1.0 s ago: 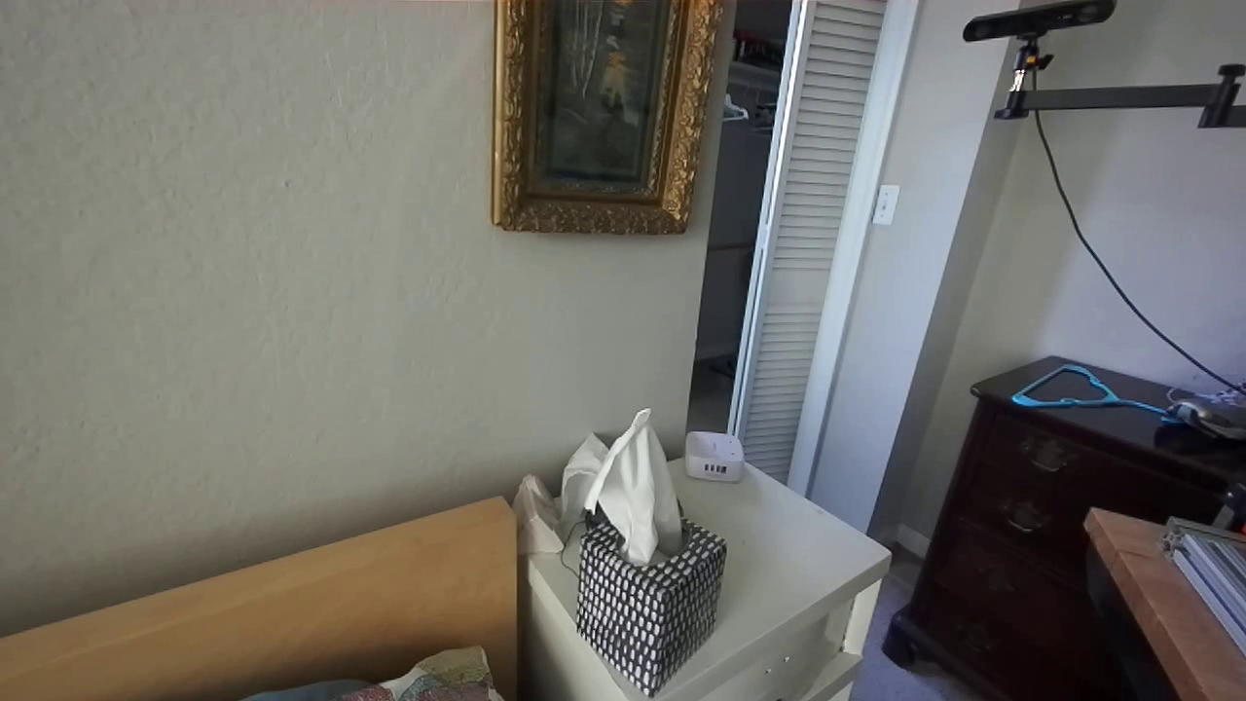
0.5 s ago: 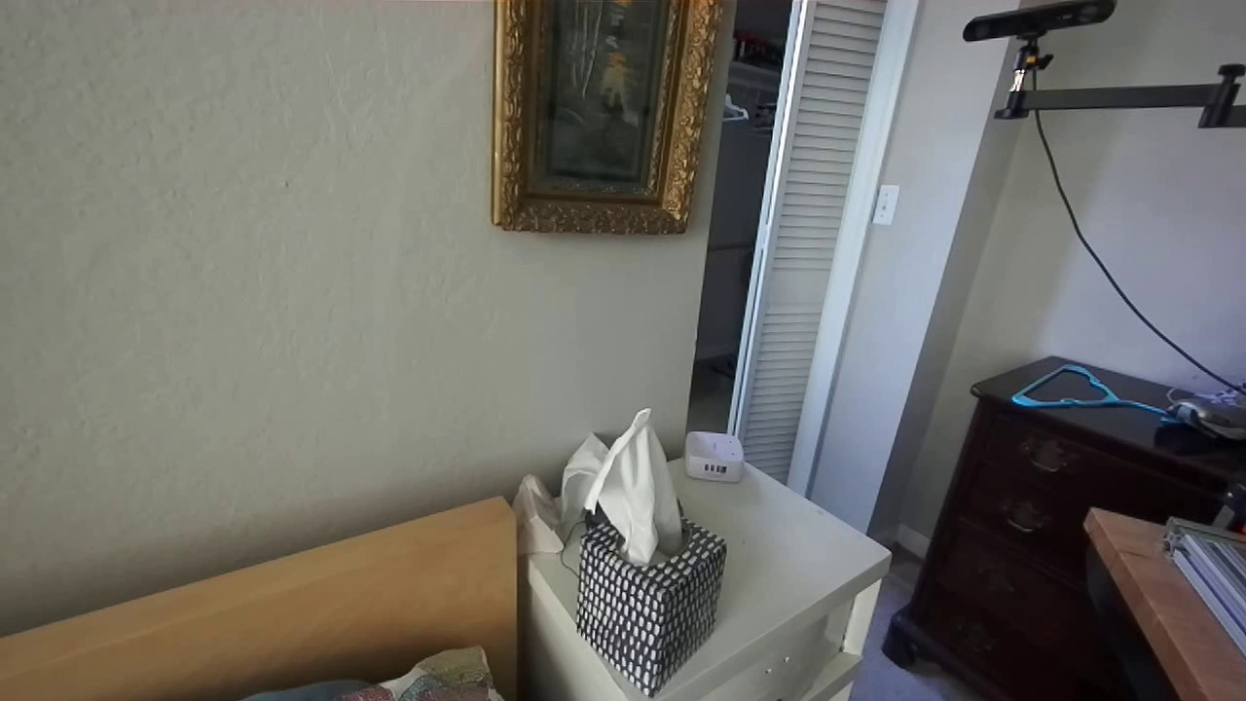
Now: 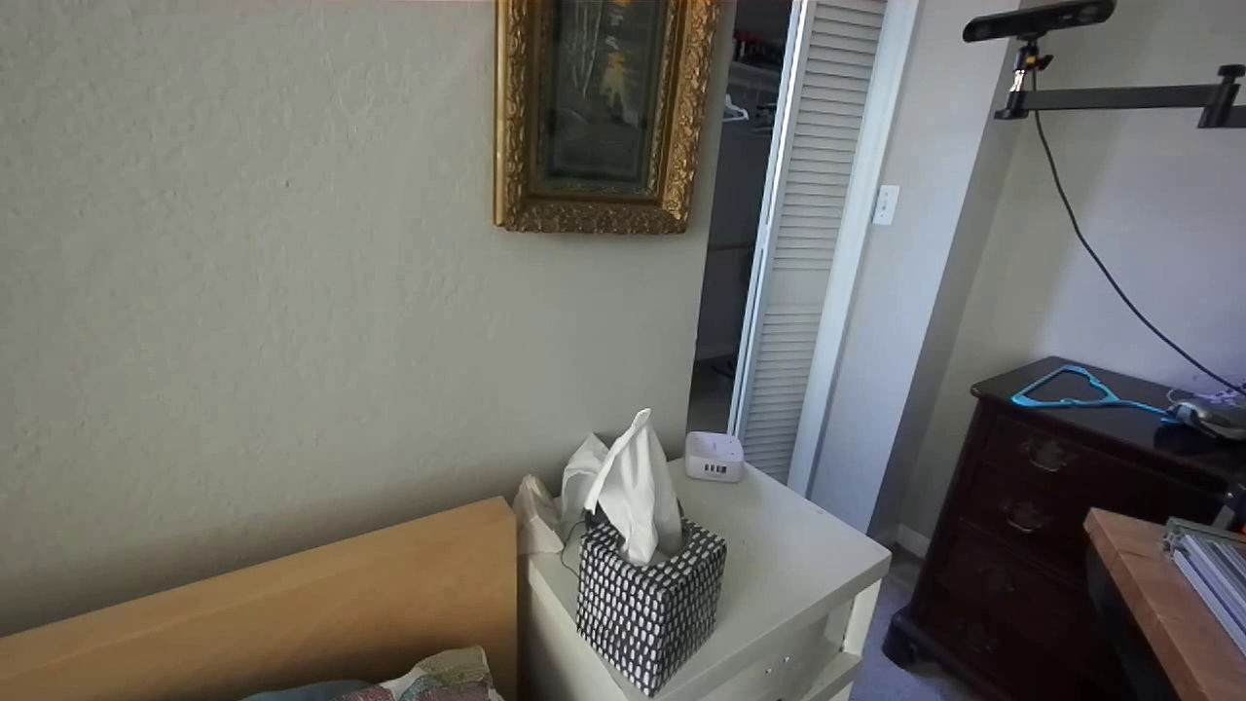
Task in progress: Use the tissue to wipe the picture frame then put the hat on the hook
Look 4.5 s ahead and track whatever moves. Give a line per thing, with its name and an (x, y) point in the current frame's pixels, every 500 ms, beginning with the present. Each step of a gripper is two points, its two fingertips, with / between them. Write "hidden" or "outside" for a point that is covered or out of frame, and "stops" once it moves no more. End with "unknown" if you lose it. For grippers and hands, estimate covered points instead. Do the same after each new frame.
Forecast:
gripper: outside outside outside outside outside outside outside outside outside (880, 54)/(871, 60)

